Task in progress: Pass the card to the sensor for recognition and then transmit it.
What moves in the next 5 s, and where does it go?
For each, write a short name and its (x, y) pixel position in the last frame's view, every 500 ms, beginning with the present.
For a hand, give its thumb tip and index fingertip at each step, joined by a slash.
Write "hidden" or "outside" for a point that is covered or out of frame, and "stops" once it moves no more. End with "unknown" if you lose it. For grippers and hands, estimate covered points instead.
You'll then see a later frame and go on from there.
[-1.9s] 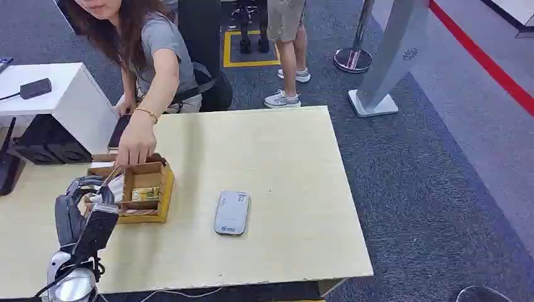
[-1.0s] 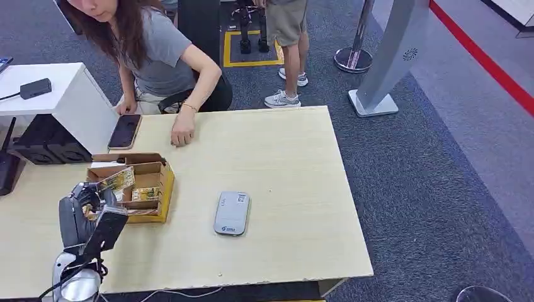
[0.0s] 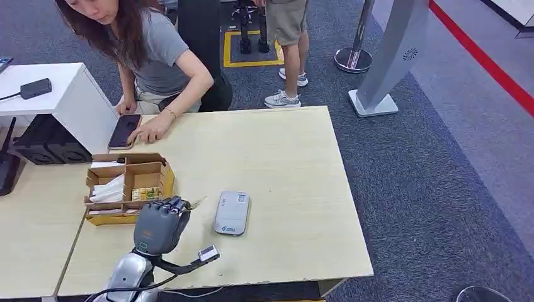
yellow-green printed card: (190, 206) (202, 196) (211, 195) (219, 200) (226, 204) (227, 205) (186, 172) (154, 151) (137, 141) (145, 130) (157, 125)
robot hand: (185, 210)/(185, 204) (199, 201)/(201, 193) (209, 200)/(213, 192) (217, 204)/(221, 197) (223, 208)/(228, 201) (224, 209)/(229, 203) (185, 178)/(189, 170) (150, 157)/(154, 149) (133, 149)/(138, 140) (129, 145)/(137, 126) (131, 154)/(140, 131)
human hand on the right: (138, 134)/(128, 142) (138, 125)/(129, 130) (139, 123)/(130, 127) (139, 124)/(130, 129) (139, 125)/(130, 131) (139, 126)/(131, 133) (135, 125)/(126, 134) (137, 127)/(143, 143) (136, 129)/(147, 144) (147, 124)/(153, 130) (157, 120)/(167, 128)

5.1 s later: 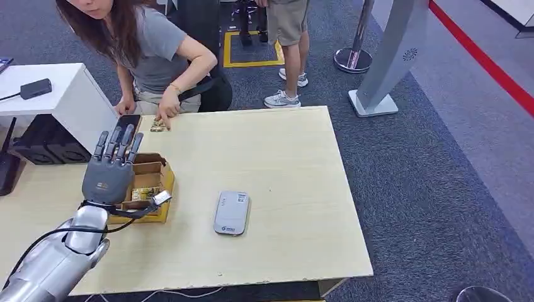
robot hand: (131, 157)/(140, 133) (145, 166)/(156, 130) (146, 163)/(155, 125) (142, 186)/(151, 147) (142, 201)/(152, 160) (135, 209)/(144, 169) (133, 216)/(143, 175) (132, 222)/(143, 180) (132, 224)/(143, 182) (133, 220)/(139, 197) (132, 218)/(135, 206)
human hand on the right: (158, 119)/(169, 128) (130, 117)/(123, 123) (132, 117)/(124, 125) (127, 128)/(120, 138) (136, 118)/(130, 126) (141, 112)/(140, 116) (152, 128)/(152, 134) (160, 136)/(160, 142) (164, 139)/(163, 145) stops
human hand on the left: (133, 106)/(126, 113) (133, 106)/(124, 113) (133, 106)/(125, 113) outside (122, 108)/(118, 114) stops

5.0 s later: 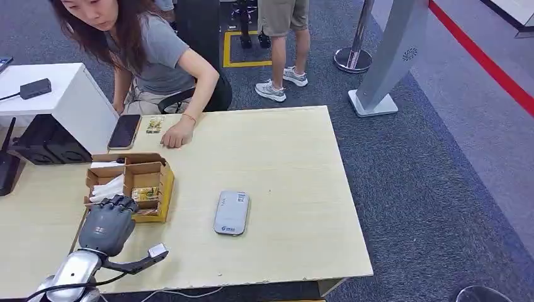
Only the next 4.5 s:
beige printed card: (139, 213) (138, 210) (138, 208) (137, 205) (122, 175) (107, 145) (95, 137) (142, 124) (187, 129) (188, 131)
robot hand: (132, 218)/(135, 206) (132, 215)/(135, 203) (132, 212)/(136, 200) (132, 209)/(136, 198) (118, 183)/(122, 173) (105, 156)/(109, 148) (99, 148)/(102, 140) (104, 163)/(105, 118) (121, 167)/(113, 126) (126, 180)/(80, 138)
human hand on the right: (164, 139)/(163, 145) (164, 145)/(165, 154) (164, 150)/(168, 162) (164, 156)/(171, 170) (143, 148)/(149, 160) (123, 140)/(127, 149) (103, 133)/(108, 138) (147, 120)/(150, 128) (187, 124)/(189, 129) (188, 125)/(190, 133)

